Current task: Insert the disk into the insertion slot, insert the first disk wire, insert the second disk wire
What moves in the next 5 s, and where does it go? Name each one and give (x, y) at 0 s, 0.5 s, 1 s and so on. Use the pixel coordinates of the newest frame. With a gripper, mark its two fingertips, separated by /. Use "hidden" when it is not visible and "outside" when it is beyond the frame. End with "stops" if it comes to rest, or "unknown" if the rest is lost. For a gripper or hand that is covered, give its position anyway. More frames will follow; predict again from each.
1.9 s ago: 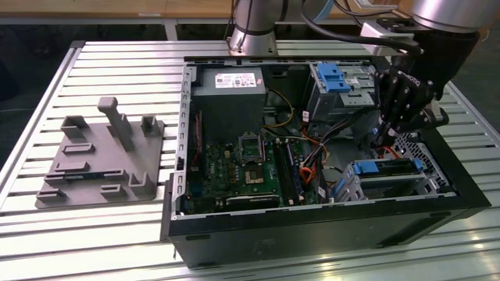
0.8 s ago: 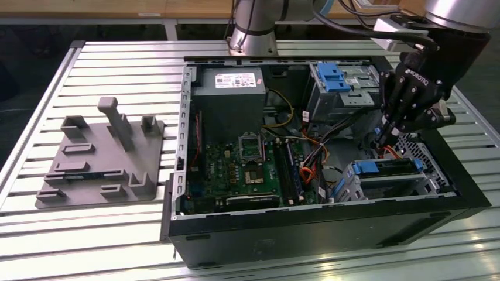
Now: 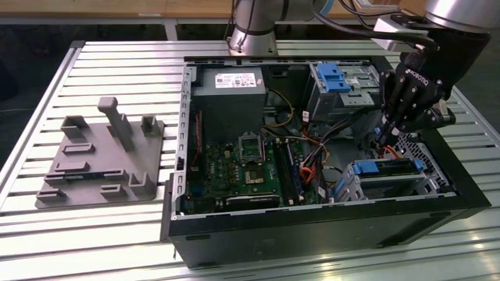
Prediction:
gripper: (384, 141)/(385, 143) (382, 140)/(386, 145) (381, 139)/(385, 144) (380, 136)/(384, 141) (381, 135)/(385, 140) (377, 132)/(386, 143) (375, 132)/(384, 143) (375, 133)/(384, 144) stops

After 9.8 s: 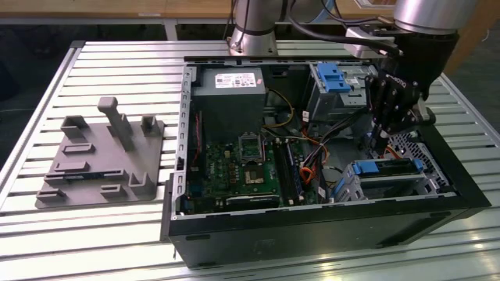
gripper: (375, 144)/(377, 147) (375, 145)/(376, 146) (374, 144)/(375, 145) (378, 137)/(379, 138) (384, 129)/(385, 130) (384, 129)/(385, 130) (384, 129)/(385, 130) (383, 129)/(384, 130) (381, 127)/(386, 132) (379, 128)/(385, 134) (379, 132)/(385, 139)

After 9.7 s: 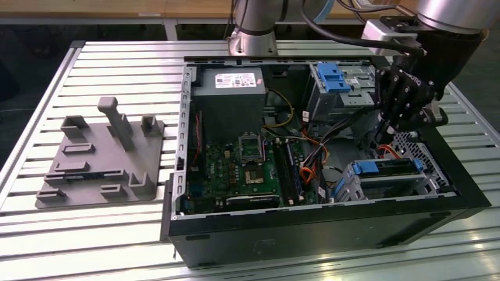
black disk wire with blue connector: (373, 142) (375, 143) (376, 145) (377, 146) (378, 147) stops
gripper: (380, 138)/(381, 140) (378, 136)/(380, 139) (380, 140)/(381, 142) (382, 145)/(383, 147) (383, 147)/(385, 149) (385, 148)/(386, 150) stops

